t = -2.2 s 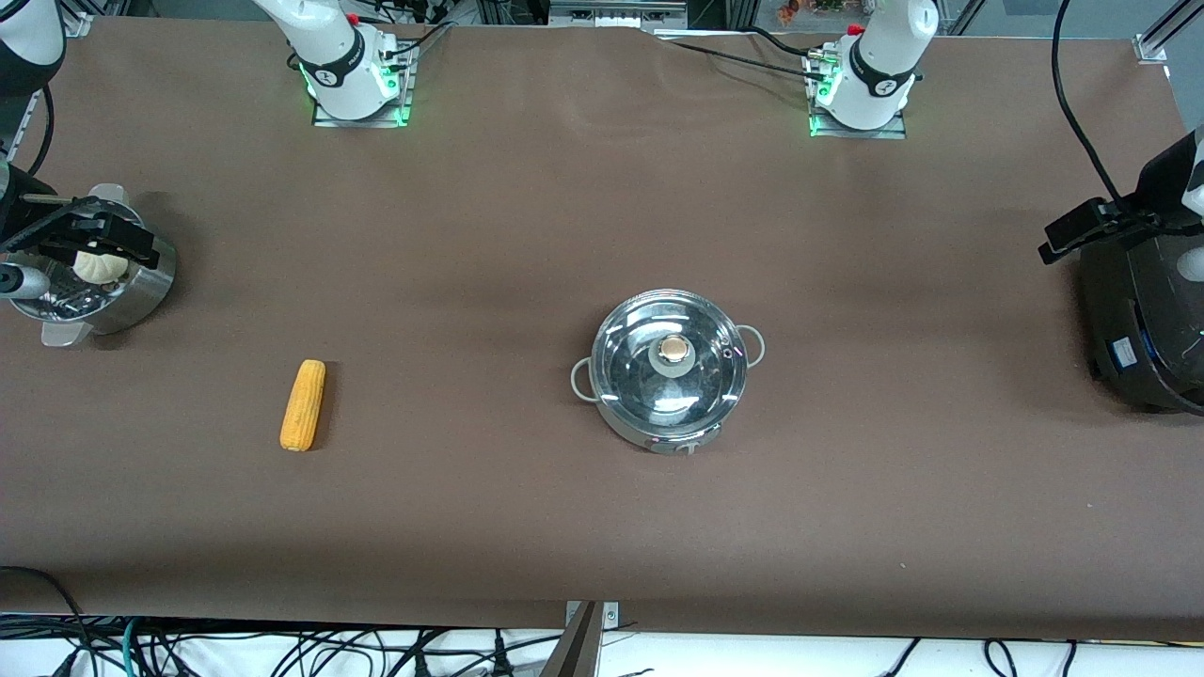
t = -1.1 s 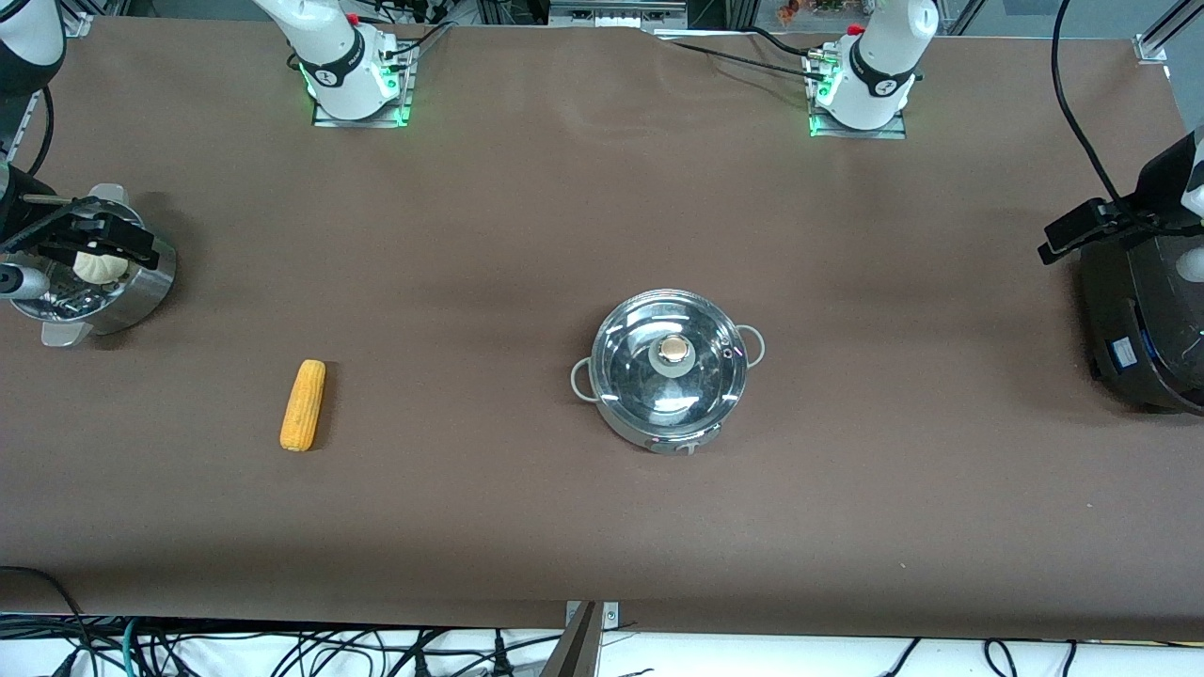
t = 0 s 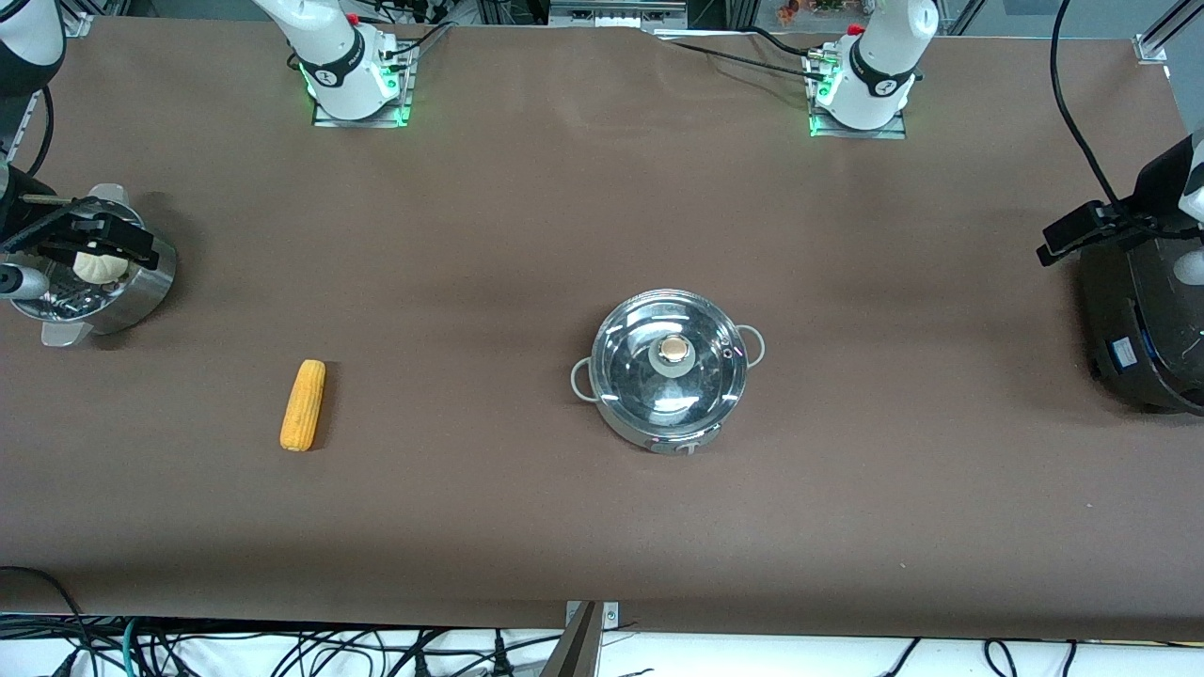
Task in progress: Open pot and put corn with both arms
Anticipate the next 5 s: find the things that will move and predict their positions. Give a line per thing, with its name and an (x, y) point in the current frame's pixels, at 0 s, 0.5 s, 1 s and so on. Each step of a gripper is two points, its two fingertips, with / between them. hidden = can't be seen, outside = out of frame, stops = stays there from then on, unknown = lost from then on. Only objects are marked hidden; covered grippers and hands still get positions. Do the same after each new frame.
robot's left gripper: (1043, 257)/(1117, 245) (1043, 258)/(1116, 245) (1043, 258)/(1116, 245) (1027, 268)/(1099, 256) (963, 298)/(1036, 292) (899, 281)/(963, 279) (750, 304)/(810, 291) (646, 325)/(702, 309) (645, 349)/(699, 333) (647, 360)/(701, 344) (651, 360)/(696, 347)
robot's right gripper: (77, 260)/(152, 263) (79, 266)/(153, 269) (106, 308)/(177, 309) (142, 344)/(208, 345) (215, 393)/(272, 393) (248, 417)/(300, 417) (273, 429)/(323, 429) (284, 421)/(332, 421) (291, 414)/(331, 414) (283, 415)/(307, 415) (282, 416)/(307, 416)

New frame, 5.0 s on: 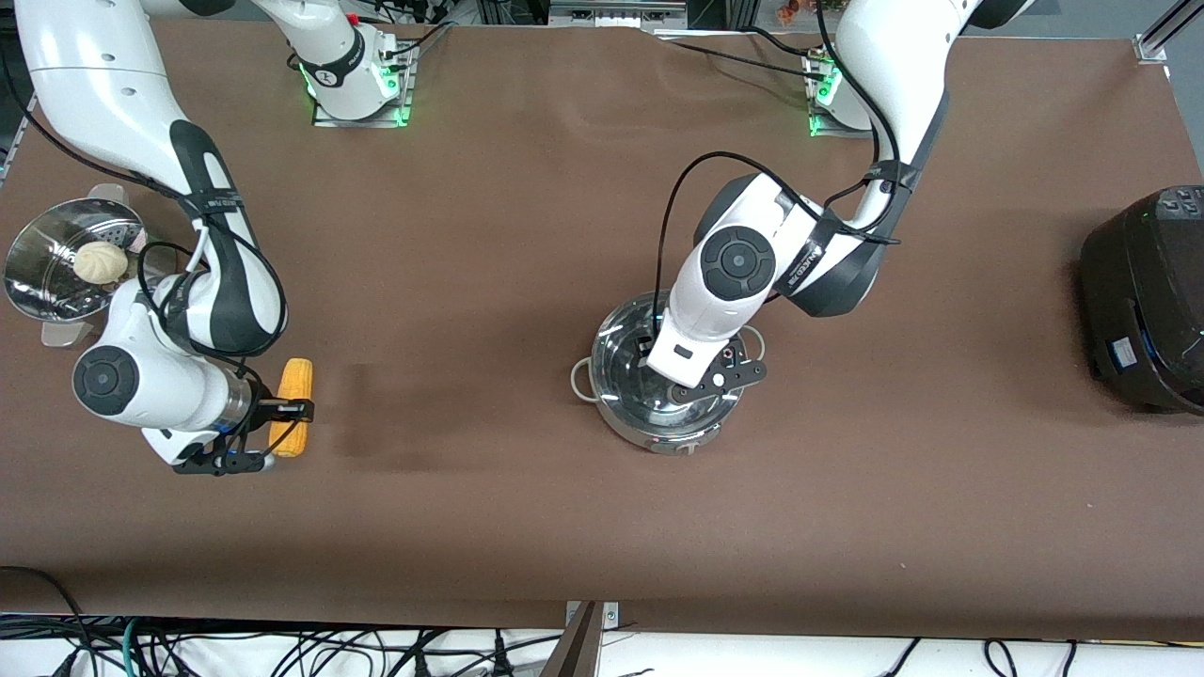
yellow corn cob: (292, 408) (295, 408) (298, 408) (316, 405) (425, 377) (581, 349) (637, 358) (670, 352) (678, 366) (686, 381) (689, 382)
glass pot lid with knob: (668, 363) (683, 362) (697, 360) (733, 363) (850, 364) (931, 342) (934, 365) (898, 389) stops
robot's left gripper: (651, 360)/(696, 347) (658, 359)/(687, 350) (662, 355)/(691, 347) (717, 360)/(749, 353) (847, 361)/(881, 358) (960, 335)/(994, 336) (925, 359)/(954, 361) (899, 385)/(925, 386) (900, 386)/(936, 389) (934, 386)/(988, 389) (995, 327)/(1062, 330)
robot's right gripper: (282, 416)/(307, 415) (282, 417)/(308, 416) (285, 418)/(311, 416) (295, 417)/(321, 416) (410, 389)/(438, 389) (583, 356)/(608, 356) (633, 364)/(654, 364) (661, 359)/(681, 360) (652, 372)/(685, 373) (621, 378)/(675, 378) (453, 409)/(512, 416)

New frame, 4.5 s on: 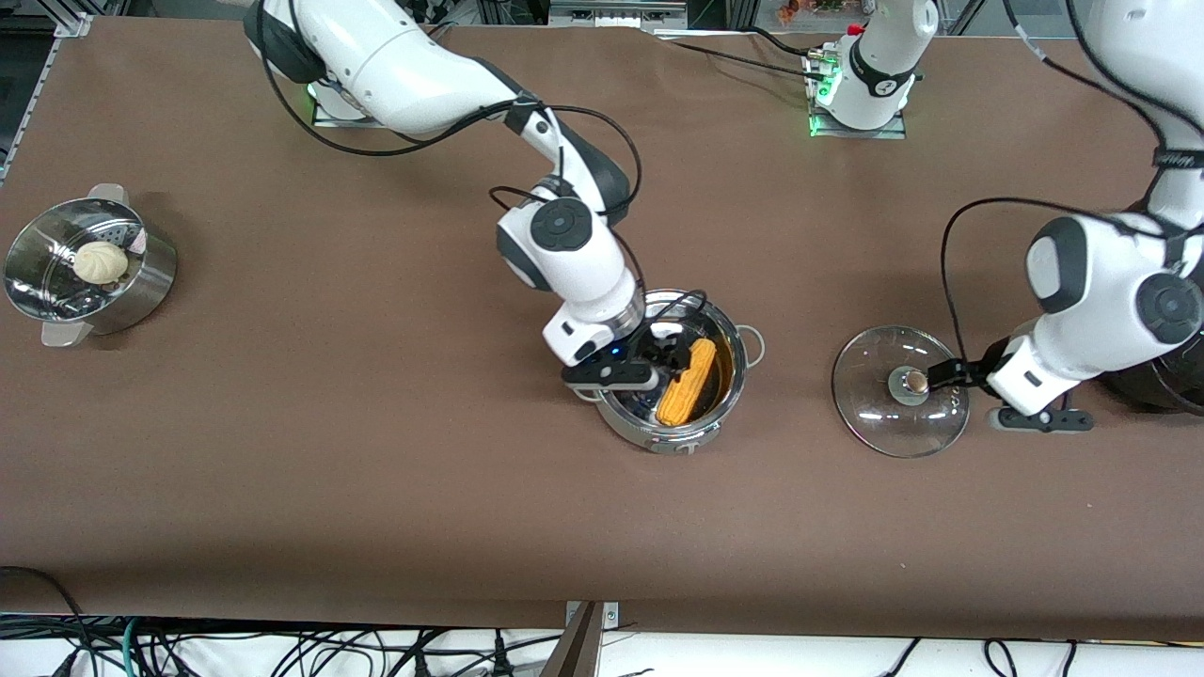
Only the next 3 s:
robot's left gripper: (935, 386)/(990, 388) (996, 326)/(1063, 328) (1015, 273)/(1091, 276) (1033, 270)/(1110, 271) (1035, 271)/(1112, 272) (1073, 262)/(1155, 260) (1072, 257)/(1154, 255)
robot's right gripper: (619, 380)/(673, 379) (447, 408)/(506, 415) (270, 387)/(334, 391) (154, 318)/(222, 327) (83, 238)/(155, 252) (67, 235)/(145, 239) (79, 248)/(154, 252)

